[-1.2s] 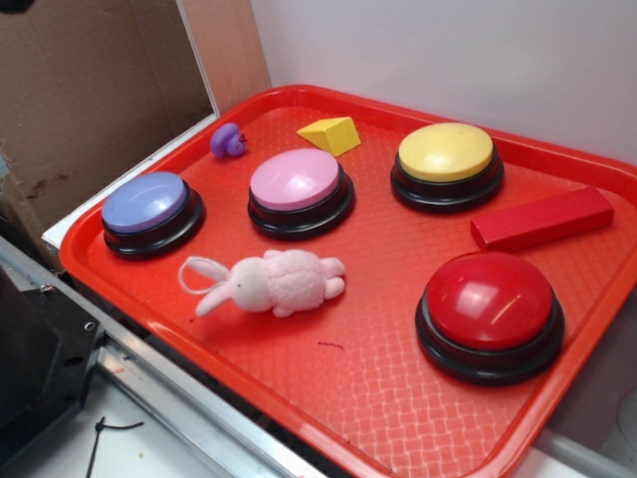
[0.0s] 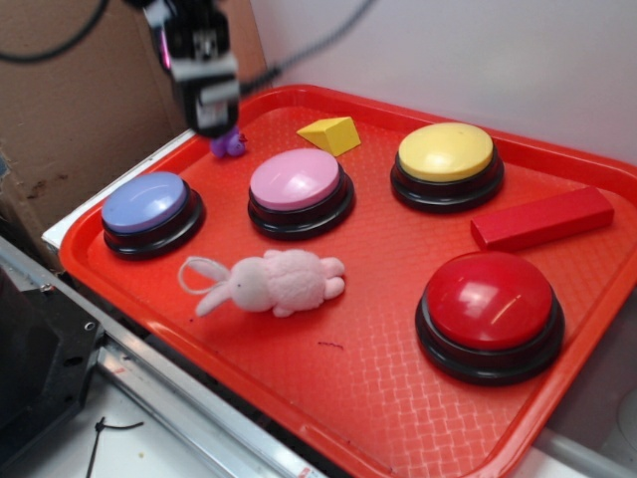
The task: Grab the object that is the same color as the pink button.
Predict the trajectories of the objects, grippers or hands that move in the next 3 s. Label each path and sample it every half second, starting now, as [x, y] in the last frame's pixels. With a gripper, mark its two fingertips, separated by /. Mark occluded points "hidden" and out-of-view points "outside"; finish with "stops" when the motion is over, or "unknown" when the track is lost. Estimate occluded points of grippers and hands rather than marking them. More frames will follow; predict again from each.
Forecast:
pink plush bunny: [273, 282] [273, 282] [273, 282] [259, 287] [213, 250] [109, 130] [25, 28]
black robot gripper: [216, 133]/[199, 90] [210, 266]/[207, 202] [269, 312]/[264, 244] [254, 337]/[253, 274] [211, 297]/[207, 249] [126, 171]/[112, 131] [52, 62]/[36, 26]

